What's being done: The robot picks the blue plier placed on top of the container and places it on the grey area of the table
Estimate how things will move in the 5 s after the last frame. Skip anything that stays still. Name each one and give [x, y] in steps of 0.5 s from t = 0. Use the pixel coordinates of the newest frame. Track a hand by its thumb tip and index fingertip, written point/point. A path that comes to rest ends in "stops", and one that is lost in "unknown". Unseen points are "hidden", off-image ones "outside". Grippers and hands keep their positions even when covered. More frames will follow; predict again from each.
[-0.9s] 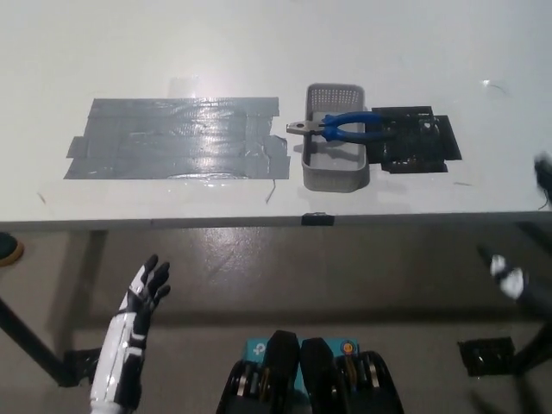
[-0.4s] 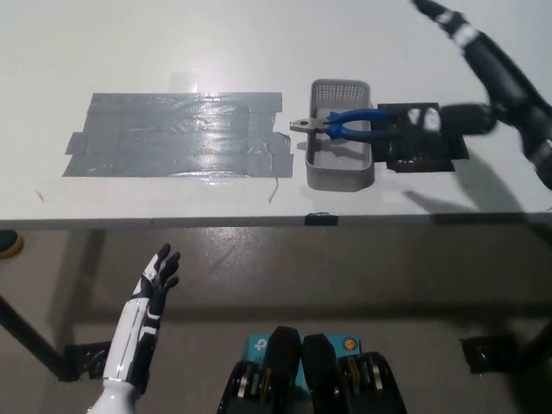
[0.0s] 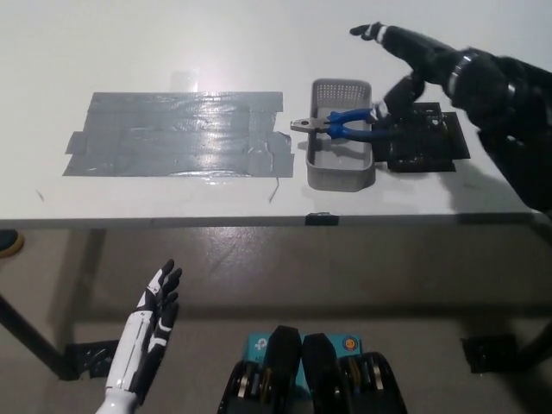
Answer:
blue-handled pliers: [345, 125] [345, 125] [345, 125] [345, 125] [347, 125] [354, 127] [354, 114] [347, 69] [282, 72] [230, 85] [243, 139]
left robot hand: [173, 303]/[171, 260] [194, 307]/[181, 263] [186, 302]/[183, 258] [192, 303]/[190, 259] [202, 303]/[195, 257] [203, 304]/[200, 260] [206, 302]/[204, 259] [206, 301]/[204, 256] [208, 303]/[202, 253] [214, 307]/[202, 250] [215, 300]/[208, 242]
right robot hand: [368, 120]/[350, 32] [356, 131]/[333, 56] [348, 160]/[332, 88] [343, 166]/[329, 98] [343, 164]/[330, 102] [348, 150]/[338, 105] [342, 129]/[340, 96] [334, 85]/[328, 47] [267, 85]/[262, 51] [214, 97]/[209, 65] [202, 123]/[194, 62]

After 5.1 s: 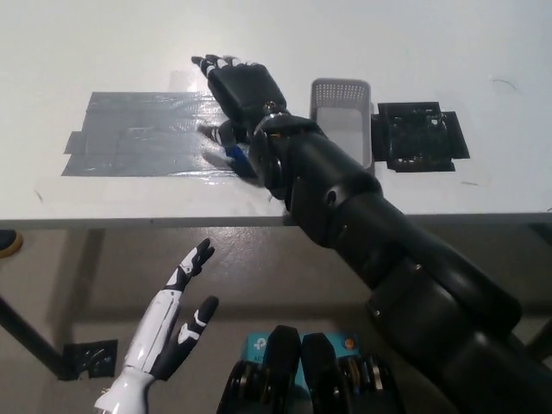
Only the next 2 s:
left robot hand: [215, 298]/[209, 240] [214, 295]/[210, 238] [215, 291]/[211, 239] [206, 287]/[203, 242] [179, 255]/[179, 223]
right robot hand: [201, 129]/[191, 59] [221, 103]/[208, 10] [239, 20]/[280, 0] [379, 187]/[404, 91] [409, 263]/[434, 202]

